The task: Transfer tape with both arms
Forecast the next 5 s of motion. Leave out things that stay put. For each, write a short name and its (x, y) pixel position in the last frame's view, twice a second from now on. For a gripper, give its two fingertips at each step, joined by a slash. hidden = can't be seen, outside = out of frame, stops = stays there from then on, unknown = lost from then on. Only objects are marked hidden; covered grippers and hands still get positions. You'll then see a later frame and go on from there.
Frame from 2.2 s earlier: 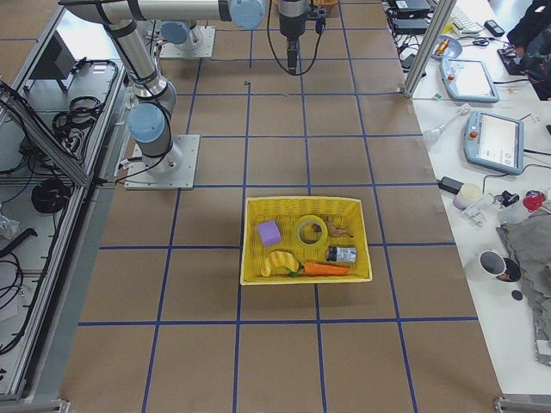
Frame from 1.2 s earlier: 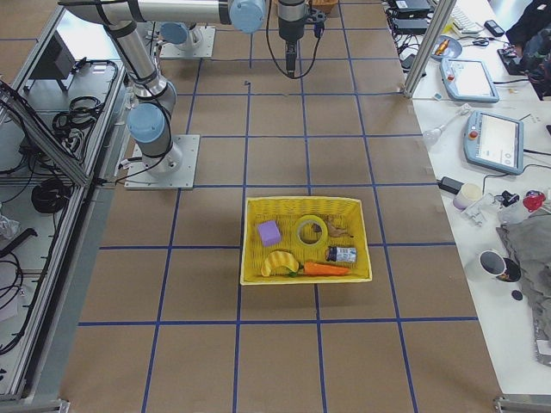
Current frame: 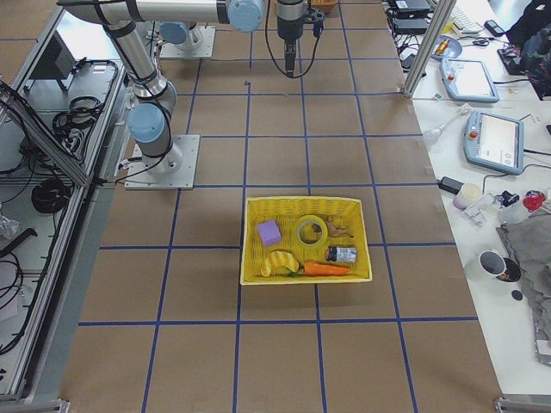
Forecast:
yellow tape roll: (311, 231) (311, 231) (311, 231) (311, 231) (311, 231) (311, 231) (312, 233) (318, 238) (323, 215) (326, 172) (328, 129)
robot's right gripper: (291, 58)/(290, 76) (290, 58)/(291, 76) (290, 59)/(291, 76) (299, 73)/(297, 92) (315, 122)/(317, 144) (317, 180)/(320, 206) (315, 206)/(316, 231) (319, 219)/(319, 234) (323, 218)/(323, 225) (330, 181)/(329, 187) (335, 119)/(332, 124)

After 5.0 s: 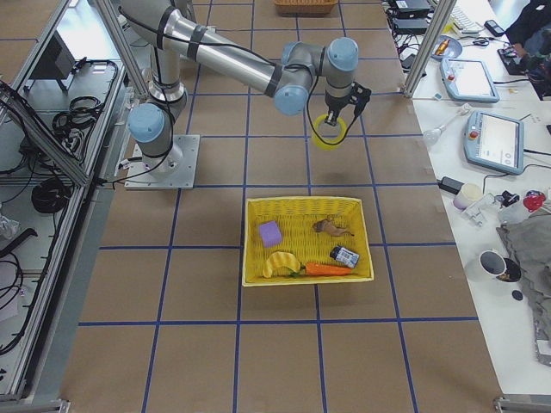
yellow tape roll: (329, 132) (323, 104) (318, 97) (312, 93) stops
robot's left gripper: outside outside outside outside outside outside (309, 7)/(312, 18) (315, 42)/(318, 52) (314, 66)/(318, 76) (308, 73)/(312, 85) (309, 79)/(311, 86)
robot's right gripper: (335, 124)/(333, 129) (332, 88)/(329, 91) (326, 78)/(323, 80) (319, 83)/(316, 85) (322, 76)/(312, 84) (325, 65)/(315, 79) (316, 72)/(312, 88) (308, 75)/(308, 91) (309, 75)/(309, 91) (307, 76)/(307, 92) (305, 78)/(305, 94)

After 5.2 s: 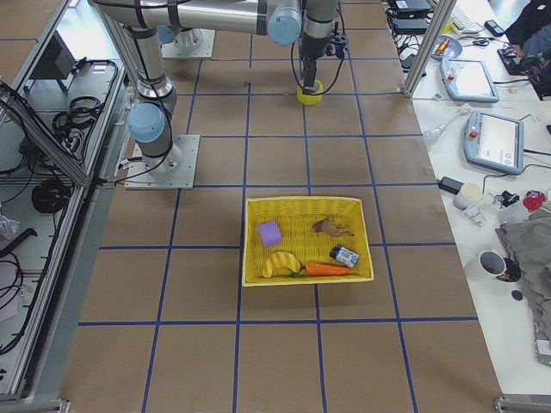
robot's left gripper: (310, 81)/(311, 85) (314, 69)/(315, 72) (304, 36)/(304, 38) (289, 2)/(289, 4) outside outside outside outside outside outside outside
robot's right gripper: (305, 78)/(305, 94) (305, 79)/(305, 94) (306, 77)/(306, 93) (311, 77)/(312, 93) (310, 77)/(311, 93) (310, 77)/(310, 92) (305, 63)/(306, 79) (295, 52)/(295, 70) (294, 51)/(294, 68) (295, 51)/(295, 69) (301, 51)/(301, 69)

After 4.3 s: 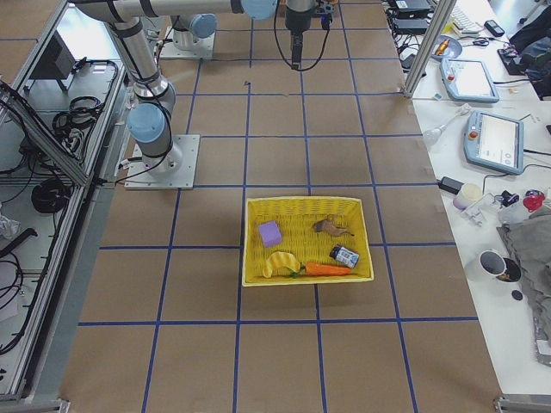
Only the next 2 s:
robot's left gripper: outside outside outside outside/(310, 3) outside
robot's right gripper: (295, 51)/(295, 69) (298, 49)/(298, 67) (307, 59)/(307, 77) (312, 66)/(312, 83) (307, 68)/(307, 84)

